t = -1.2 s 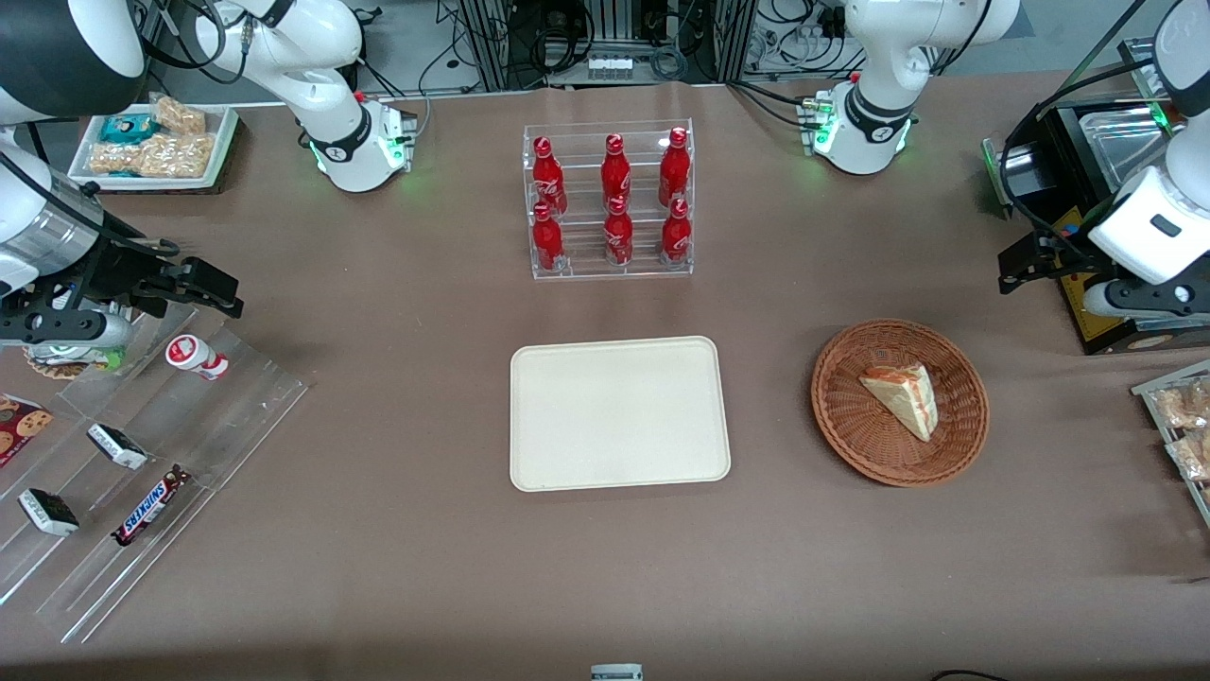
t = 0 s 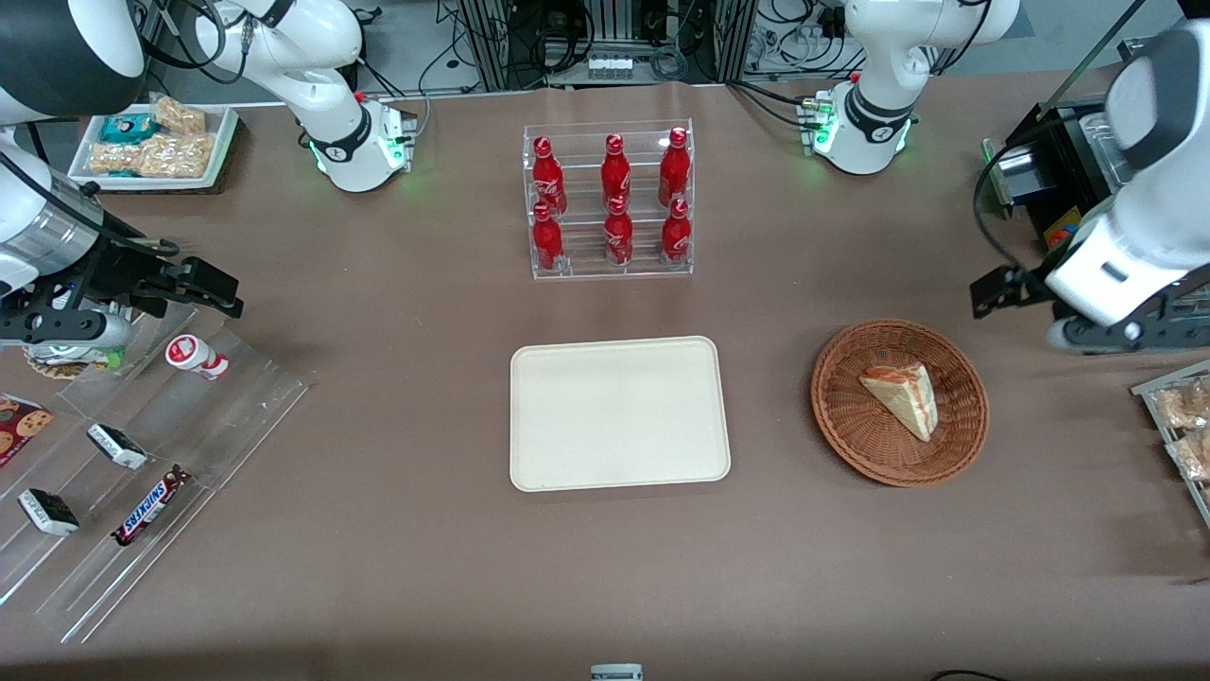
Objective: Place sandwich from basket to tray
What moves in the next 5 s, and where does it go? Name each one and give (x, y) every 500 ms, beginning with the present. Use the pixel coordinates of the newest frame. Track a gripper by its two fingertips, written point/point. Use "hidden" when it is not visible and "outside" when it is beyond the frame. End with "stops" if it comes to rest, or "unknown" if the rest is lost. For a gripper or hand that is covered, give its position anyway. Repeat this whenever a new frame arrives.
triangular sandwich: (904, 397) (904, 397) (904, 397) (904, 397) (890, 400) (787, 418) (667, 420) (624, 416) stops
gripper: (979, 311)/(1053, 312) (937, 356)/(996, 340) (919, 384)/(950, 346) (902, 403)/(924, 372) (907, 395)/(914, 387) (792, 408)/(800, 404) (652, 405)/(660, 403) (621, 402)/(630, 401) (615, 411)/(654, 404) (723, 399)/(785, 380) (852, 384)/(917, 367)

